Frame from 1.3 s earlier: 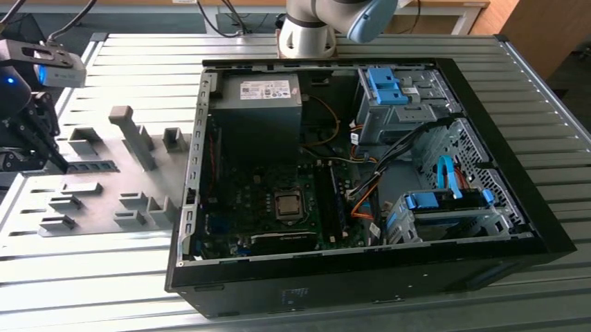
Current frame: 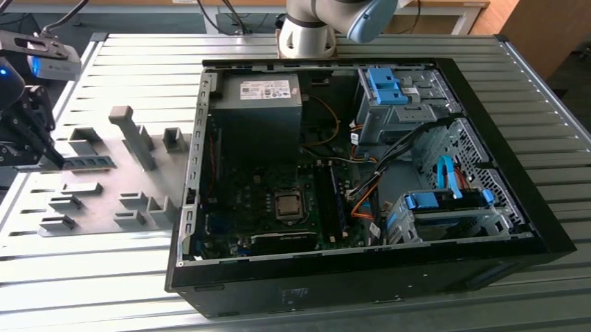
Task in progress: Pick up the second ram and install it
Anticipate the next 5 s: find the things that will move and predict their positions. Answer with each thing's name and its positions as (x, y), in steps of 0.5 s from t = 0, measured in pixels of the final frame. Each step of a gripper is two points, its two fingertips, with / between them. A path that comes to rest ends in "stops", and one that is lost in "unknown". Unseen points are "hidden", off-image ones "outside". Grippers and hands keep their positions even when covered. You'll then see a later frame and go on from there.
blue RAM stick: (65, 164) (62, 162) (60, 160) (58, 158) (55, 156) (53, 153) (50, 151) (48, 148) (46, 146) (43, 144) (41, 141)
gripper: (59, 168)/(58, 170) (57, 166)/(56, 168) (55, 164)/(54, 166) (53, 162)/(52, 164) (51, 160)/(50, 162) (49, 158)/(48, 160) (47, 156)/(46, 158) (45, 154)/(44, 156) (43, 152)/(41, 154) (40, 149)/(39, 151) (37, 146)/(36, 149)

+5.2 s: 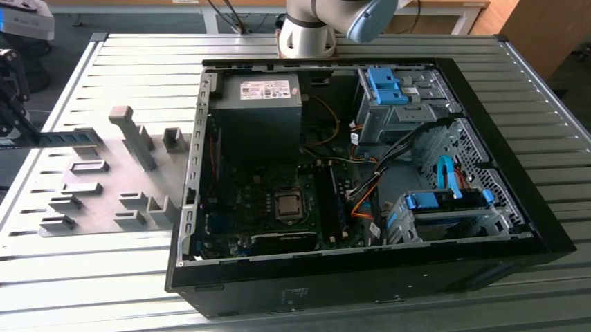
blue RAM stick: (40, 140) (37, 137) (34, 134) (31, 131) (28, 128) (25, 124) (22, 121) (19, 118) (16, 114) (14, 111) (11, 107)
gripper: (36, 145)/(35, 148) (34, 143)/(32, 145) (31, 140)/(30, 142) (28, 137)/(27, 139) (25, 134)/(24, 137) (22, 131)/(21, 134) (19, 128)/(18, 131) (16, 125)/(15, 128) (13, 122)/(11, 125) (9, 119)/(8, 121) (6, 116)/(5, 118)

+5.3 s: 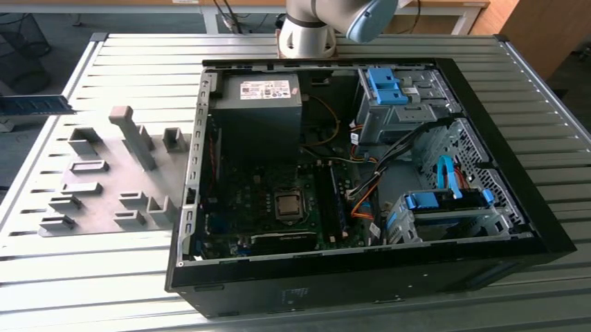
blue RAM stick: (9, 105) (6, 102) (3, 99) (0, 96) (0, 92) (0, 88) (0, 84) (0, 80) (0, 76) (0, 73) (0, 70)
gripper: (4, 114)/(2, 116) (1, 111)/outside outside outside outside outside outside outside outside outside outside

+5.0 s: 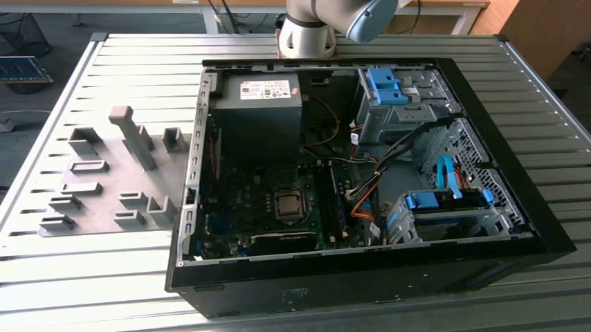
blue RAM stick: (0, 70) (0, 70) (0, 70) (0, 69) (0, 69) (3, 69) (7, 69) (13, 69) (19, 69) (25, 69) (30, 69)
gripper: outside outside outside outside outside outside (2, 80)/(1, 82) (9, 80)/(7, 82) (15, 80)/(14, 82) (22, 80)/(20, 82) (29, 80)/(27, 82)

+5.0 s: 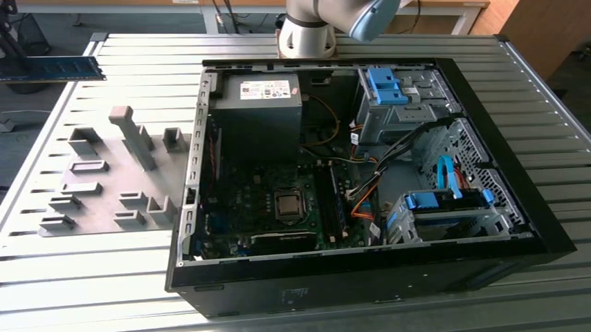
blue RAM stick: (30, 69) (38, 69) (46, 69) (55, 69) (63, 69) (72, 68) (83, 68) (94, 68) (104, 68) (117, 68) (137, 67)
gripper: (29, 80)/(27, 82) (36, 80)/(35, 82) (44, 79)/(43, 82) (52, 79)/(51, 82) (61, 79)/(60, 82) (69, 79)/(68, 82) (77, 79)/(76, 82) (87, 79)/(86, 81) (99, 79)/(98, 81) (115, 79)/(114, 81) (135, 78)/(134, 81)

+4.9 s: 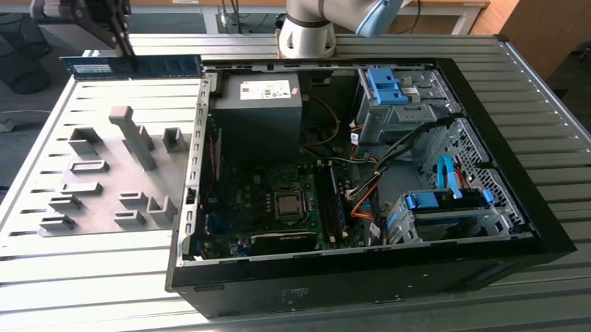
blue RAM stick: (132, 67) (154, 67) (176, 66) (197, 66) (218, 66) (238, 67) (251, 73) (264, 77) (278, 82) (299, 84) (311, 84)
gripper: (131, 78)/(130, 81) (152, 78)/(151, 81) (171, 78)/(171, 80) (192, 78)/(192, 80) (214, 77)/(213, 80) (231, 79)/(231, 81) (243, 85)/(243, 87) (255, 89)/(255, 91) (270, 92)/(270, 95) (290, 93)/(290, 96) (308, 94)/(308, 96)

